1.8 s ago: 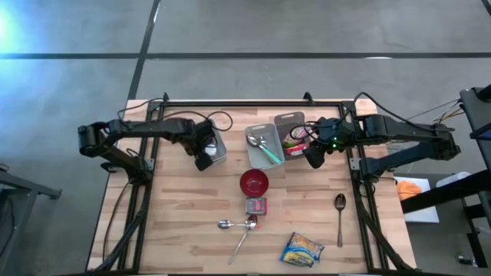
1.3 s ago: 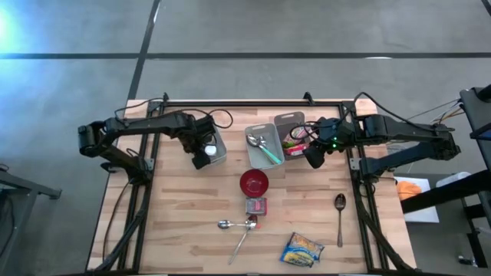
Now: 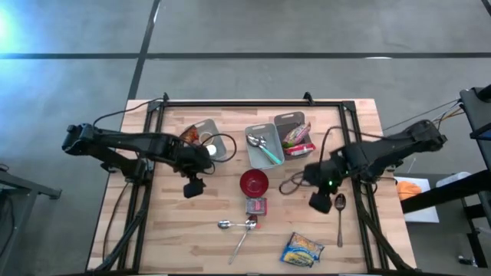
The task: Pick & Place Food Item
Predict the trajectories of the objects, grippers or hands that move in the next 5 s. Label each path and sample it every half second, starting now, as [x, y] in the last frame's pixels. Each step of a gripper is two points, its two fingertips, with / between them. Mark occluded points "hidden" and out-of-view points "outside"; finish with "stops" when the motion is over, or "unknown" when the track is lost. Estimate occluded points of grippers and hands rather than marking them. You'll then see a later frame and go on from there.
blue snack bag: [302, 251] [302, 251] [302, 251] [302, 251] [300, 247] [297, 241] [295, 234] [291, 207] [292, 166] [295, 136] [292, 120]
robot's left gripper: [203, 172]/[205, 186] [210, 172]/[211, 186] [218, 177]/[217, 192] [217, 180]/[216, 196] [216, 182]/[215, 197] [215, 182]/[214, 197] [213, 182]/[212, 197] [212, 182]/[211, 197] [213, 181]/[212, 196] [214, 178]/[213, 194] [214, 177]/[214, 192]
robot's right gripper: [314, 207]/[318, 198] [299, 224]/[304, 218] [293, 239]/[298, 231] [291, 240]/[296, 233] [292, 240]/[296, 233] [294, 237]/[294, 237] [286, 227]/[286, 227] [289, 201]/[289, 201] [297, 157]/[297, 157] [300, 128]/[300, 128] [298, 110]/[298, 110]

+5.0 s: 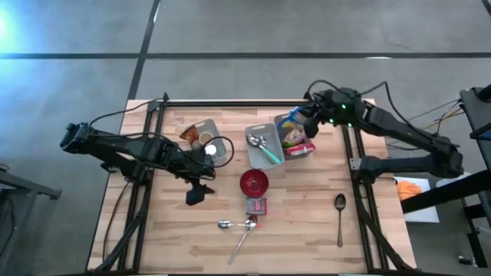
robot's left gripper: [214, 177]/[214, 192] [214, 172]/[216, 187] [215, 163]/[220, 177] [216, 162]/[220, 175] [217, 161]/[221, 174] stops
robot's right gripper: [298, 110]/[298, 110] [286, 108]/[286, 108] [284, 103]/[284, 103] [285, 106]/[285, 106] [288, 112]/[288, 112] [290, 118]/[290, 118] [292, 117]/[292, 117] [291, 114]/[292, 114] [292, 120]/[297, 117] [299, 117]/[304, 115] [312, 146]/[319, 145]

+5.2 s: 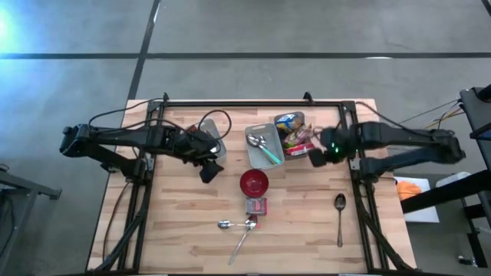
dark metal spoon: [340, 217] [340, 217] [340, 217] [340, 217] [337, 216] [327, 210] [316, 203] [302, 189] [283, 162] [266, 141] [263, 143]
robot's left gripper: [217, 158]/[223, 169] [217, 155]/[222, 167] [214, 161]/[218, 173] [210, 165]/[214, 178] [210, 166]/[214, 178] [228, 167]/[227, 182] [227, 169]/[225, 185] [226, 170]/[223, 186] [221, 171]/[220, 186] [221, 168]/[222, 182] [220, 166]/[223, 180]
robot's right gripper: [313, 163]/[321, 161] [326, 205]/[336, 205] [329, 213]/[339, 212] [332, 216]/[342, 215] [334, 218]/[338, 217] [334, 217]/[334, 217] [321, 212]/[321, 212] [302, 185]/[302, 185] [283, 142]/[283, 142] [265, 139]/[265, 139] [259, 140]/[259, 140]

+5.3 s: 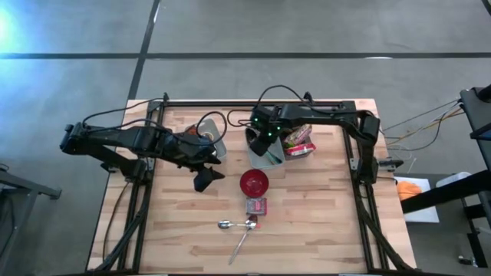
robot's left gripper: [221, 163]/[224, 176] [221, 162]/[224, 176] [221, 162]/[225, 175] [221, 162]/[225, 175] [221, 162]/[224, 175] [215, 165]/[219, 179] [217, 177]/[219, 193] [231, 206]/[231, 222] [238, 209]/[238, 223] [236, 221]/[235, 234] [236, 220]/[235, 232]
robot's right gripper: [260, 146]/[260, 145] [262, 150]/[262, 150] [263, 149]/[263, 149] [262, 150]/[263, 150] [261, 151]/[263, 148] [261, 149]/[265, 144] [264, 146]/[269, 141] [289, 161]/[294, 153] [304, 175]/[308, 166] [308, 182]/[312, 174] [307, 183]/[312, 174]

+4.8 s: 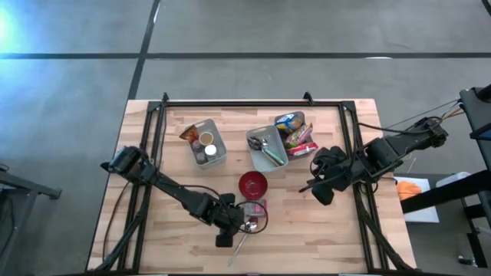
red-handled spoon: [237, 225] [237, 225] [235, 226] [235, 223] [238, 210] [244, 210] [247, 204] [250, 197] [253, 189] [261, 159] [266, 139]
robot's left gripper: [237, 218]/[236, 230] [232, 218]/[232, 230] [231, 227]/[231, 227] [229, 228]/[229, 228] [237, 211]/[237, 211] [243, 213]/[243, 213] [244, 215]/[244, 215] [246, 215]/[246, 216] [247, 186]/[245, 192] [216, 165]/[215, 174] [211, 170]/[213, 180]
robot's right gripper: [308, 183]/[312, 174] [307, 183]/[312, 174] [307, 183]/[312, 174] [296, 197]/[295, 186] [270, 212]/[266, 201] [261, 212]/[256, 201] [259, 207]/[258, 204] [260, 203]/[260, 203] [266, 193]/[266, 193] [265, 165]/[265, 165] [266, 143]/[266, 143]

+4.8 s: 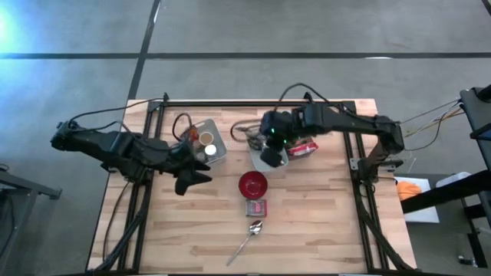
red-handled spoon: [265, 141] [268, 136] [265, 153] stops
robot's left gripper: [211, 169]/[212, 179] [209, 172]/[212, 182] [209, 172]/[212, 183] [217, 174]/[219, 185] [220, 177]/[221, 189] [220, 177]/[222, 189] [220, 182]/[222, 193] [226, 200]/[231, 213] [239, 222]/[248, 232] [239, 226]/[248, 236] [245, 229]/[253, 241]
robot's right gripper: [267, 145]/[267, 145] [268, 143]/[268, 143] [274, 157]/[274, 157] [273, 160]/[273, 160] [273, 160]/[273, 160] [272, 161]/[274, 160] [263, 156]/[268, 152] [272, 157]/[275, 151] [293, 150]/[297, 144] [306, 154]/[310, 149] [307, 161]/[312, 156]

